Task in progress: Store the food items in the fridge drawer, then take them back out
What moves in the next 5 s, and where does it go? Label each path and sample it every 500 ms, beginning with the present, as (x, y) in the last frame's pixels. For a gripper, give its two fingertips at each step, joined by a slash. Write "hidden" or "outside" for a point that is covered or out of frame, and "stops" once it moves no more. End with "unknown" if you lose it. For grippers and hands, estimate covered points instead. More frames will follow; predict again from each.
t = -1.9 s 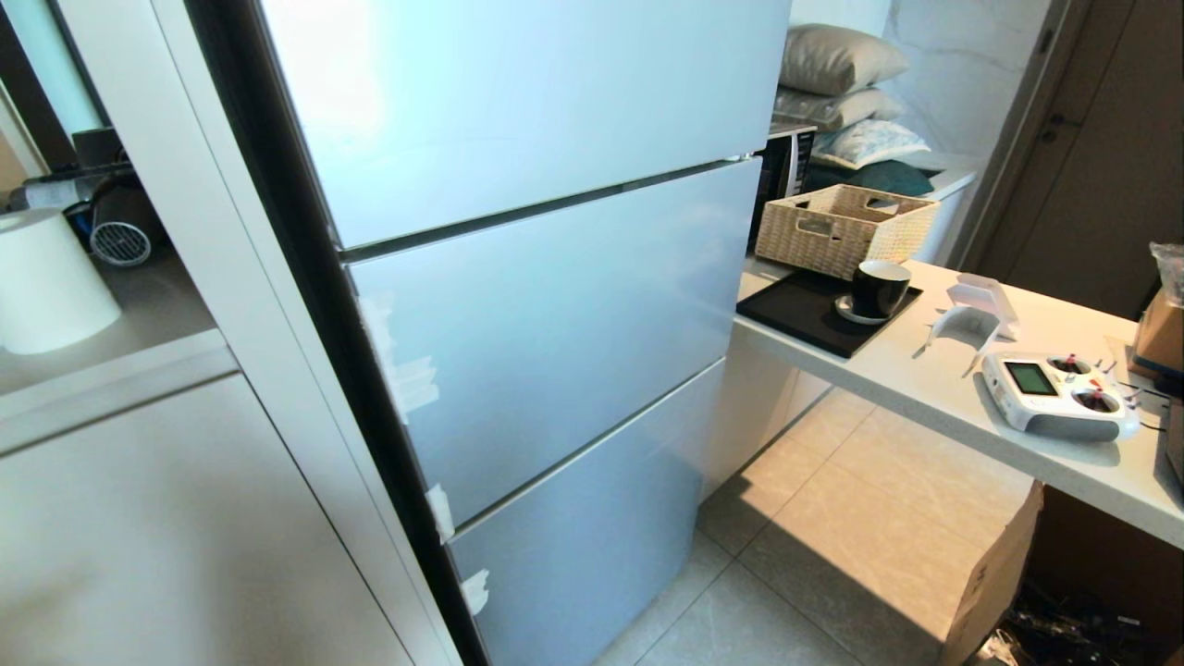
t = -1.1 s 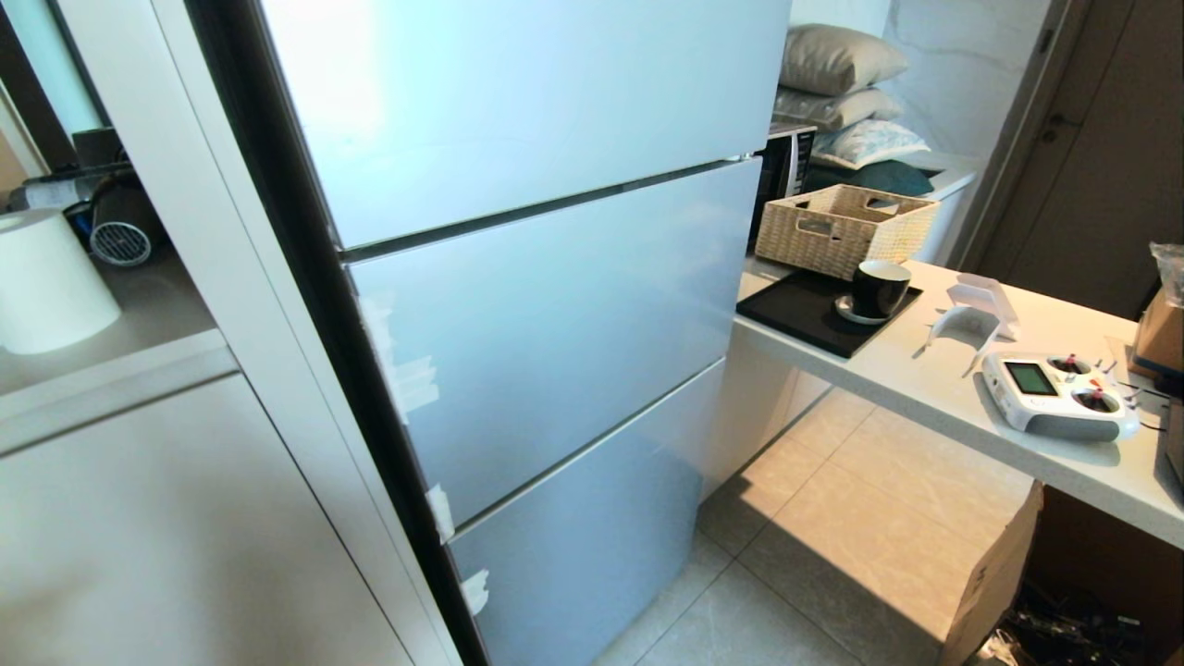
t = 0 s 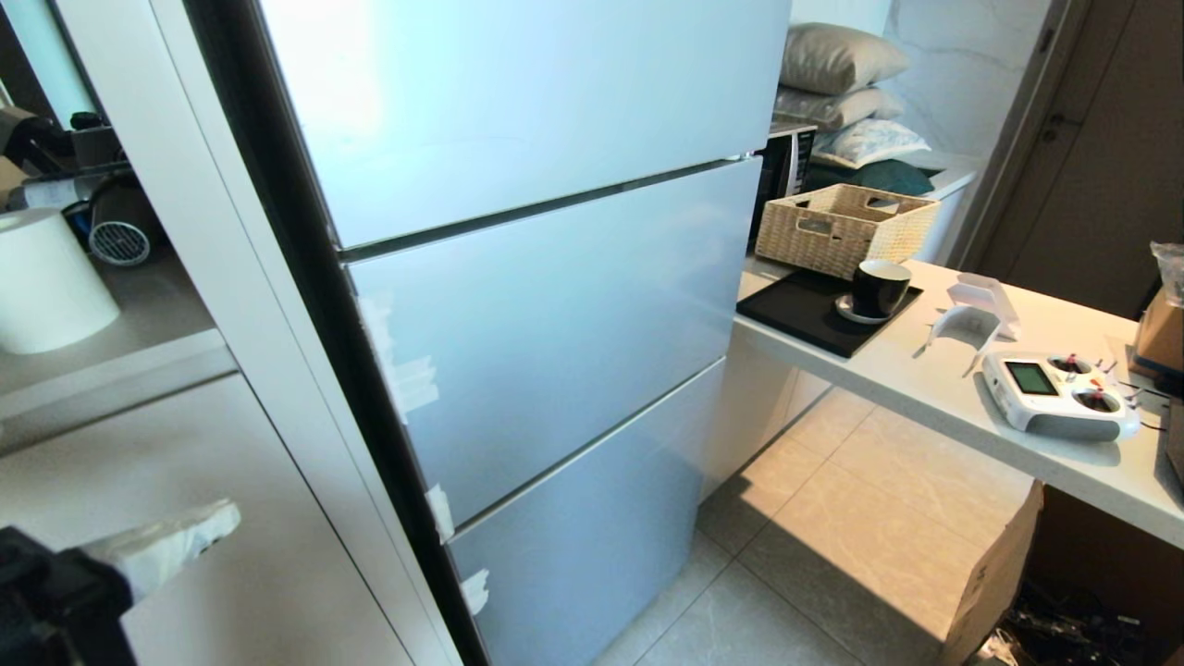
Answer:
silver fridge door with taped edge: (574, 322) (574, 322) (574, 322) (574, 322) (575, 323) (585, 332) (616, 346) (647, 360) (694, 366) (784, 351) (874, 336)
left gripper: (237, 516)/(229, 505) (297, 420)/(291, 412) (333, 363)/(327, 355) (358, 346)/(352, 340) (368, 348)/(362, 342) (382, 364)/(377, 358) (430, 412)/(424, 405) (478, 460)/(472, 451) (512, 496)/(507, 485) outside outside

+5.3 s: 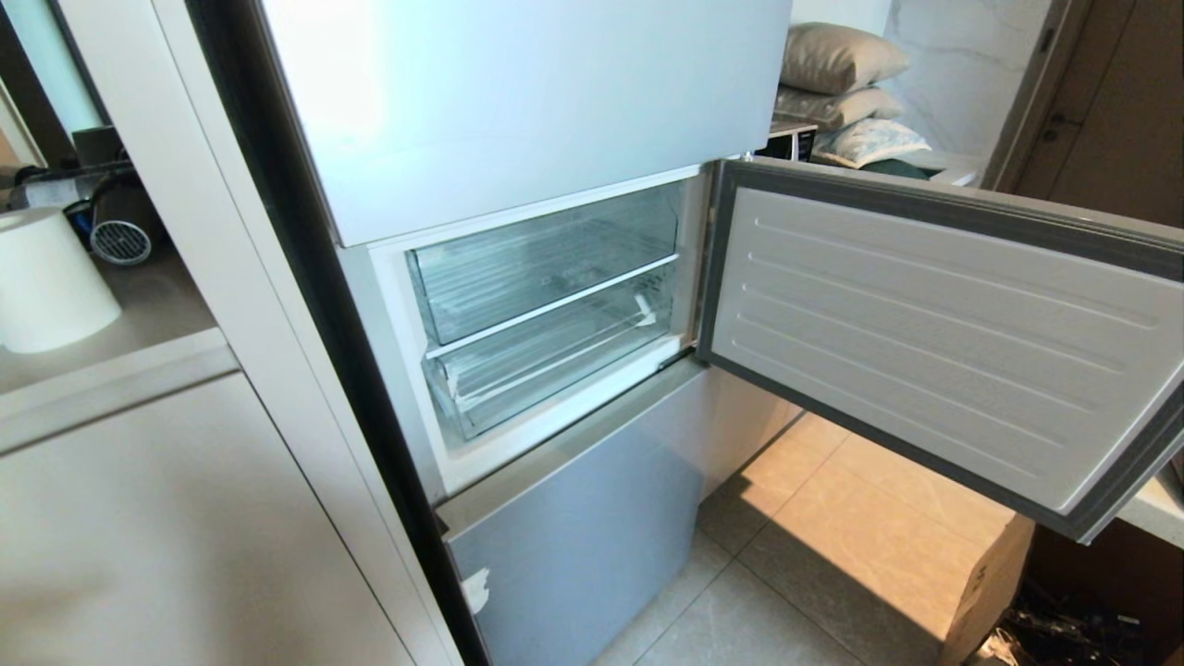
silver fridge door with taped edge: (934, 326) (931, 334) (958, 345) (1030, 360) (1102, 375) hidden hidden hidden hidden hidden hidden
clear plastic fridge drawer: (551, 348) (551, 348) (586, 349) (673, 352) (759, 354) (915, 384) (1025, 407) stops
right gripper: outside outside outside outside outside outside outside outside (1028, 519)/(1063, 514) (882, 441)/(945, 439) (855, 423)/(923, 422)

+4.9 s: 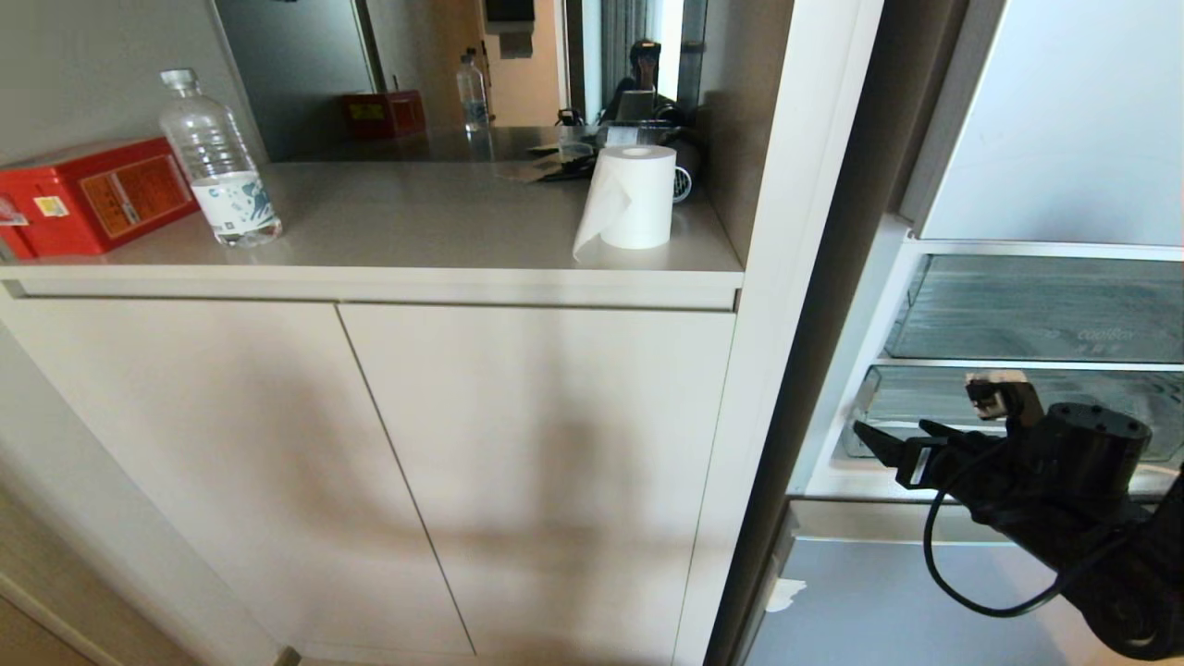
right gripper: (855, 426)/(921, 424) (854, 417)/(927, 416) (851, 407)/(925, 407) (849, 405)/(893, 404) (856, 409)/(863, 406) (864, 425)/(871, 423) (884, 439)/(901, 437) (869, 429)/(919, 431) (853, 418)/(918, 420) (852, 405)/(916, 406) (856, 405)/(901, 404)

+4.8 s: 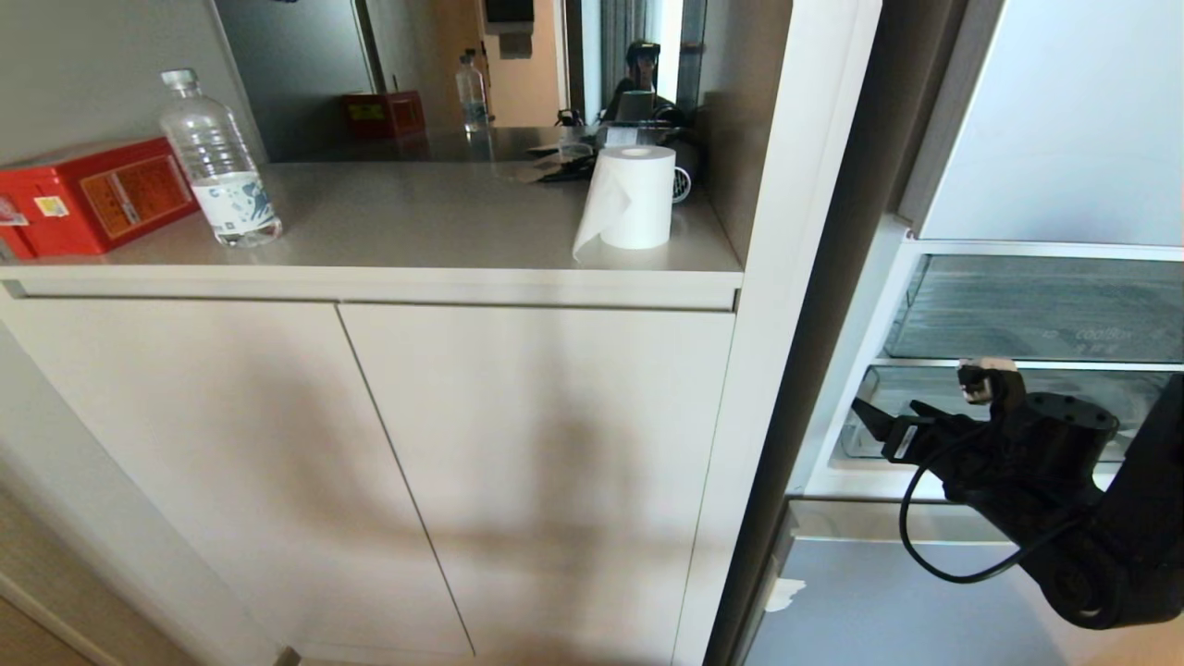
clear plastic fridge drawer: (1027, 407) (1029, 410) (1035, 418) (1045, 432) (1051, 440) (1051, 440) (1051, 440) (1051, 440) (1054, 444) (1063, 457) (1074, 473)
right gripper: (853, 401)/(912, 403) (862, 412)/(893, 410) (873, 427)/(890, 424) (884, 452)/(901, 450) (920, 477)/(973, 477) (966, 426)/(998, 423) (976, 387)/(984, 383) (942, 385)/(948, 381) (947, 410)/(952, 406) (975, 439)/(980, 435) (1007, 468)/(1013, 463)

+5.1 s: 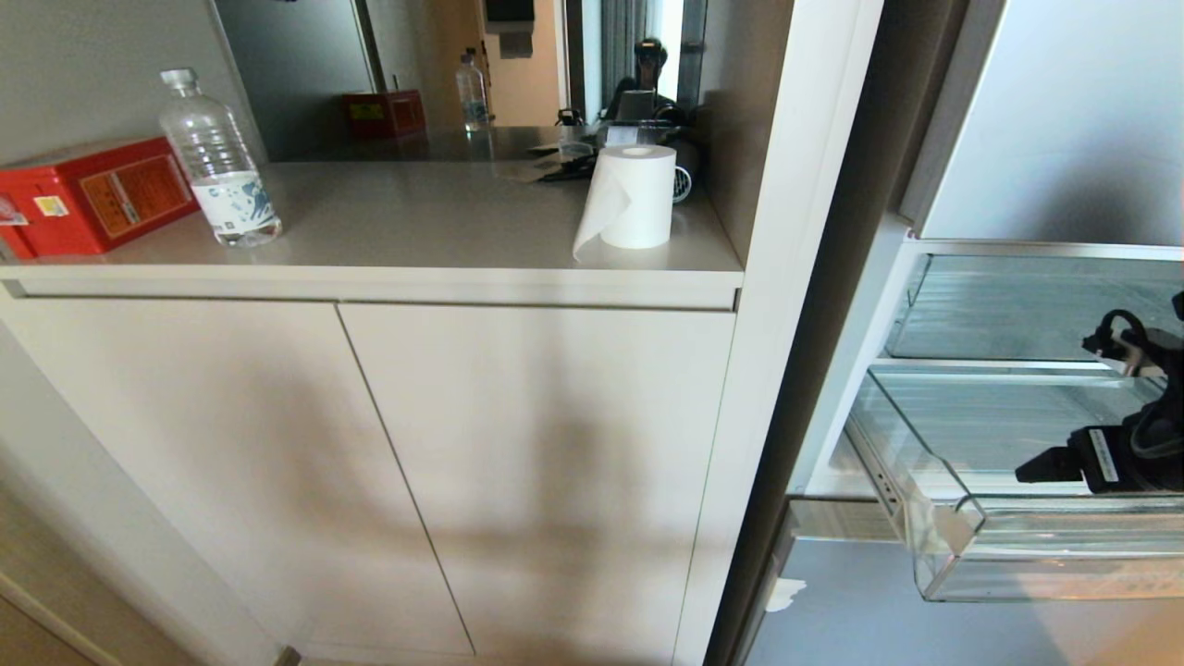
silver fridge door with taped edge: hidden hidden hidden hidden hidden hidden hidden hidden hidden (1143, 386) (1068, 357)
clear plastic fridge drawer: (1077, 477) (1091, 497) (1103, 515) (1106, 518) (1106, 518) (1106, 518) (1106, 518) (1106, 518) (1070, 505) (919, 457) (765, 419)
right gripper: (1016, 475)/(1021, 470) (1041, 511)/(1047, 507) (1066, 543)/(1072, 540) (1085, 547)/(1090, 543) (1095, 450)/(1103, 446) (1160, 459)/(1166, 453) outside outside outside outside outside

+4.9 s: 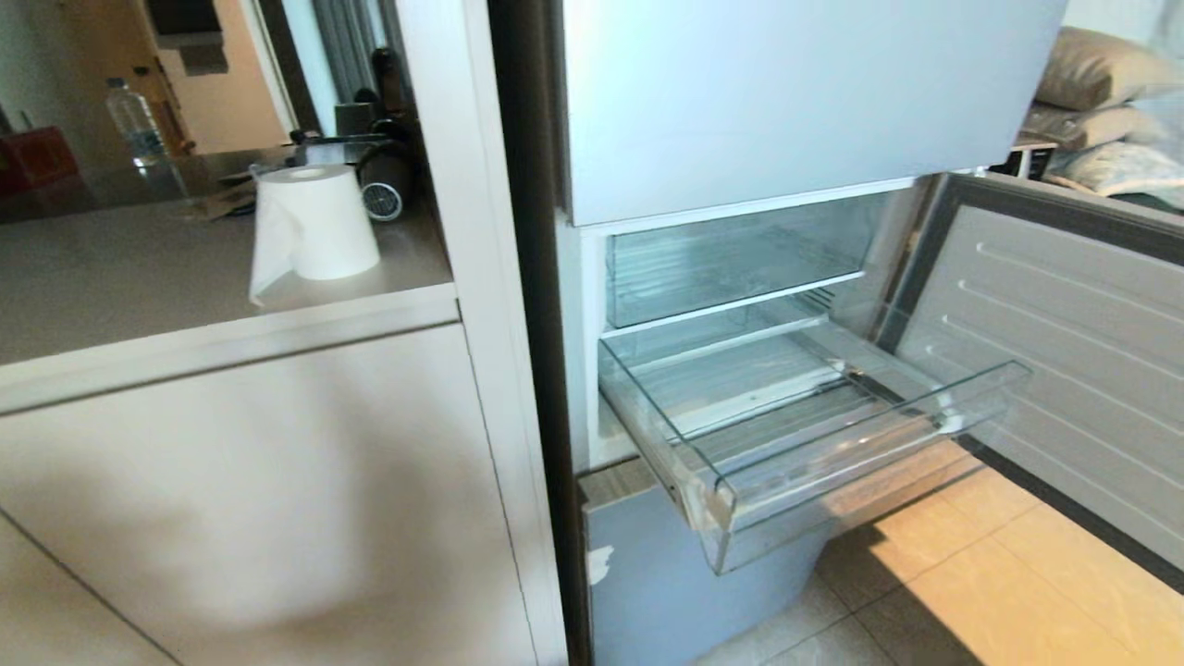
silver fridge door with taped edge: (1084, 361) (1023, 346) (963, 332) (906, 318) stops
clear plastic fridge drawer: (784, 420) (713, 416) (642, 412) (575, 409) stops

